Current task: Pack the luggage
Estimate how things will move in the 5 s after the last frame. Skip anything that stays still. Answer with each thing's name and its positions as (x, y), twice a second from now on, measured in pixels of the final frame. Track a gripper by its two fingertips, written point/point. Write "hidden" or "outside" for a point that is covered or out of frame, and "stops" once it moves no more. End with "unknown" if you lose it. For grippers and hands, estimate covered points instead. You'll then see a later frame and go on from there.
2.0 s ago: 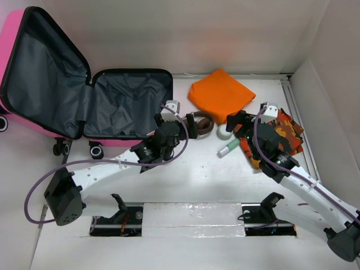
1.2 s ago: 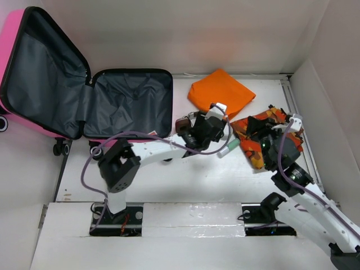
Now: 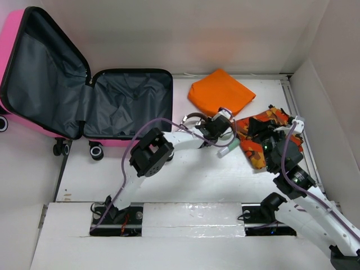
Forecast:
pink suitcase: (78, 90) (78, 90) (78, 90) (78, 90) (78, 90) (78, 90) (78, 90) (78, 90) (78, 90) (82, 92) (97, 99)
brown headphones: (196, 125) (158, 90) (134, 105) (129, 119) (129, 119) (129, 119) (129, 119) (129, 119) (129, 119) (134, 120) (151, 120)
green and white bottle: (228, 148) (228, 148) (228, 148) hidden hidden hidden hidden hidden hidden hidden (168, 116)
robot's left gripper: (207, 130)/(209, 131) (187, 84)/(190, 84) (129, 106)/(139, 100) (207, 118)/(222, 122) (225, 142)/(236, 151) (228, 143)/(231, 146) (227, 143)/(231, 147) (223, 145)/(228, 149) (168, 102)/(174, 102) (158, 114)/(172, 111) (208, 116)/(225, 121)

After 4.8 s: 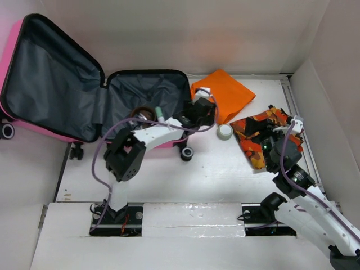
pink suitcase: (88, 95) (112, 106) (114, 107) stops
brown headphones: (143, 120) (164, 120) stops
green and white bottle: (160, 116) (182, 116) (185, 113) (183, 114) (183, 116) (182, 116) (184, 115) stops
folded orange cloth: (222, 96) (236, 96) stops
robot's left gripper: (193, 116)/(210, 119) (208, 126)/(224, 131) (195, 123)/(215, 126) (193, 119)/(213, 122) (195, 127)/(215, 130) (195, 124)/(215, 127) (156, 83)/(175, 75) (134, 109)/(153, 97) (92, 149)/(105, 128) (85, 111)/(96, 89) (50, 151)/(58, 127)
robot's right gripper: (248, 116)/(259, 121) (245, 117)/(257, 121) (223, 118)/(239, 122) (219, 112)/(235, 116) (209, 102)/(222, 105) (211, 108)/(212, 108) stops

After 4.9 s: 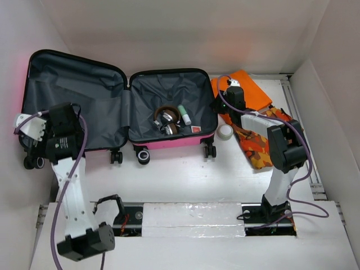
pink suitcase: (115, 107) (115, 107) (115, 107) (116, 106) (115, 103) (109, 97) (99, 87) (90, 90) (79, 94) stops
brown headphones: (167, 120) (167, 120) (167, 120) (167, 120) (165, 120) (151, 120) (130, 120) (128, 121) (125, 123) stops
green and white bottle: (184, 115) (184, 115) (184, 115) (184, 115) (181, 114) (168, 115) (147, 116) (145, 117) (143, 120) stops
robot's left gripper: (48, 151)/(56, 126) (58, 156)/(67, 136) (66, 155)/(72, 143) (66, 151)/(67, 149) (69, 126)/(70, 124) (73, 115)/(75, 113) (72, 106)/(73, 105) (56, 109)/(71, 87) (49, 82)/(70, 62) (75, 59)/(96, 47) (169, 87)/(191, 87)
robot's right gripper: (210, 106)/(212, 106) (210, 106)/(212, 106) (210, 106)/(212, 106) (210, 106)/(212, 106) (205, 106)/(207, 106) (186, 109)/(188, 109) (171, 110)/(173, 110) (169, 111)/(171, 110) (163, 115)/(170, 114) (163, 110)/(177, 108) (223, 112)/(238, 114)

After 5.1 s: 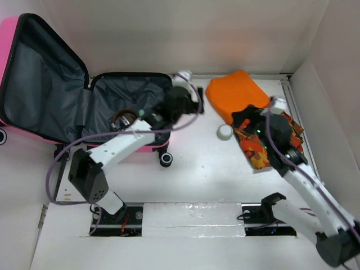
small round white jar: (225, 132) (225, 132) hidden hidden hidden (159, 105) stops
folded orange cloth: (238, 96) (238, 96) (238, 96) (238, 96) (238, 96) (238, 96) (238, 96) (238, 96) (238, 96) (237, 96) (225, 101)
robot's left gripper: (181, 100)/(203, 102) (210, 133)/(228, 141) (215, 125)/(233, 133) (214, 129)/(227, 135) (140, 96)/(154, 88) (146, 98)/(161, 90) (151, 98)/(169, 91) (208, 94)/(228, 89) (212, 104)/(225, 98) (215, 108)/(217, 107) (194, 114)/(201, 110)
robot's right gripper: (233, 112)/(249, 115) (254, 117)/(271, 123) (250, 119)/(267, 124) (247, 119)/(264, 124) (240, 121)/(256, 124) (231, 124)/(247, 125) (235, 124)/(245, 125) (243, 123)/(247, 124) (238, 124)/(248, 125) (238, 124)/(248, 125) (234, 126)/(244, 126)

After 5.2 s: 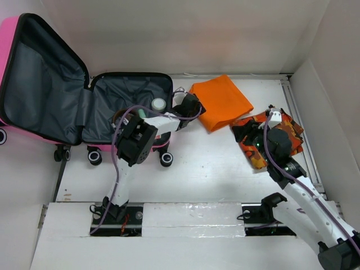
folded orange cloth: (220, 102) (224, 100) (225, 97) (165, 85) (150, 94) (141, 99) stops
robot's left gripper: (190, 116)/(202, 109) (204, 108)/(205, 107) (205, 97)/(207, 96) (141, 74)/(143, 74) (106, 103)/(116, 97) (142, 79)/(158, 73) (183, 105)/(196, 102) (160, 88)/(162, 87) (158, 100)/(161, 98) (169, 77)/(182, 71) (217, 134)/(231, 134)
robot's right gripper: (234, 126)/(243, 126) (233, 126)/(243, 126) (233, 125)/(243, 126) (233, 125)/(242, 126) (234, 125)/(243, 126) (235, 126)/(243, 126) (247, 122)/(247, 122) (239, 128)/(239, 128) (237, 128)/(237, 128) (239, 127)/(241, 127) (253, 118)/(259, 119)

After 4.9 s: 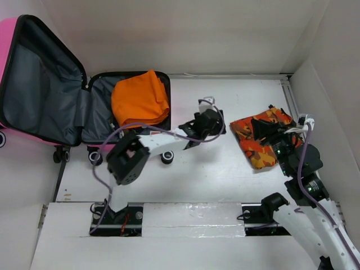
orange camouflage garment: (267, 137) (267, 137) (253, 137) (238, 135) (234, 133) (227, 122) (177, 106) (138, 103) (127, 108) stops
robot's left gripper: (210, 126)/(224, 126) (232, 133)/(243, 133) (224, 132)/(225, 132) (192, 134)/(207, 131) (206, 144)/(213, 142) (209, 129)/(211, 129) (150, 77)/(152, 77) (105, 103)/(107, 102) (87, 108)/(92, 104) (74, 98)/(88, 84) (41, 123)/(51, 105)
robot's right gripper: (252, 118)/(259, 118) (250, 120)/(257, 120) (246, 122)/(252, 123) (239, 124)/(246, 124) (239, 123)/(246, 124) (240, 124)/(247, 125) (242, 126)/(249, 126) (241, 128)/(248, 128) (239, 128)/(246, 128) (237, 130)/(237, 130) (230, 133)/(231, 132)

